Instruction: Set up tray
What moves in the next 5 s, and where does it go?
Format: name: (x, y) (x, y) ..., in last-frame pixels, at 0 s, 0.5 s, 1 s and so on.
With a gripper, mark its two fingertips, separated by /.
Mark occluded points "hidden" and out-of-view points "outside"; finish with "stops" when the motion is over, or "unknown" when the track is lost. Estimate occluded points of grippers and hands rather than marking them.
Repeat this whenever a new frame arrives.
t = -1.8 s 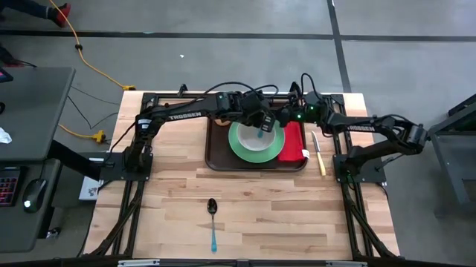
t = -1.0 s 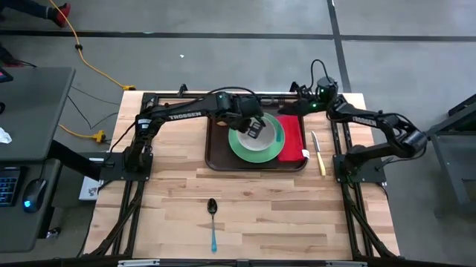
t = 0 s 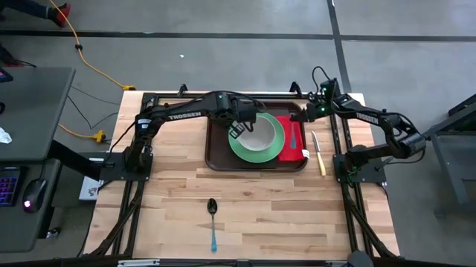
fork with blue handle: (292, 127) (292, 130) (292, 133) (292, 136) (292, 138) (292, 140) stops
robot's left gripper: (220, 115)/(223, 118) (215, 107)/(218, 110) (206, 116)/(209, 118) (203, 127)/(206, 129) (202, 132)/(205, 134) stops
robot's right gripper: (289, 119)/(289, 119) (291, 121)/(291, 121) (289, 125)/(289, 125) (287, 127)/(287, 127) (289, 135)/(289, 135) (288, 134)/(288, 134) (289, 134)/(289, 134) (289, 135)/(289, 135) stops

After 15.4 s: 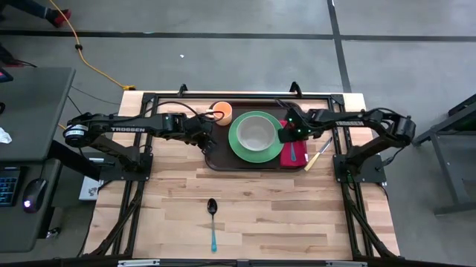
robot's left gripper: (208, 138)/(210, 140) (210, 138)/(213, 141) (212, 145)/(214, 148) (212, 158)/(214, 161) (216, 169)/(218, 172) (220, 176)/(222, 178) (219, 186)/(221, 188) (221, 207)/(224, 208) (219, 230)/(222, 231) (210, 231)/(214, 231) (210, 229)/(214, 229)
robot's right gripper: (289, 139)/(292, 139) (289, 138)/(292, 138) (288, 134)/(291, 134) (303, 131)/(304, 130) (317, 132)/(318, 130) (318, 134)/(319, 131) (309, 135)/(309, 133) (303, 140)/(303, 138) stops

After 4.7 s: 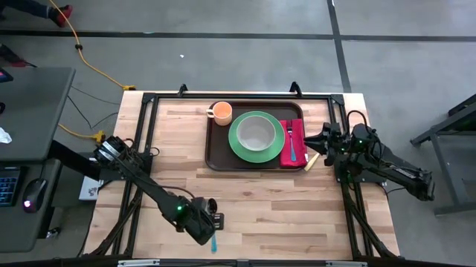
spoon with blue handle: (213, 225) (213, 225) (213, 225) (213, 225) (213, 225) (213, 225) (213, 225) (214, 225) (215, 224) (218, 221) (224, 212)
robot's left gripper: (208, 228)/(212, 227) (211, 227)/(215, 226) (211, 226)/(216, 225) (209, 226)/(220, 224) (209, 227)/(221, 225) (207, 223)/(218, 221) (209, 227)/(217, 225) (214, 226)/(216, 226) (215, 224)/(216, 224) (218, 221)/(219, 221) (223, 211)/(224, 211)

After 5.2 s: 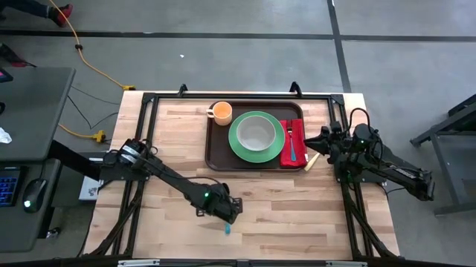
spoon with blue handle: (227, 208) (240, 195) (257, 172) (265, 153) stops
robot's left gripper: (227, 210)/(227, 210) (238, 198)/(238, 198) (255, 173)/(255, 173) (264, 154)/(264, 154) stops
robot's right gripper: (304, 144)/(303, 142) (304, 146)/(304, 144) (302, 151)/(301, 150) (285, 154)/(285, 153) (275, 152)/(274, 149) (262, 152)/(262, 148) (262, 148)/(262, 146) (262, 144)/(262, 141) (262, 139)/(263, 137) (262, 142)/(263, 140) (262, 142)/(262, 141)

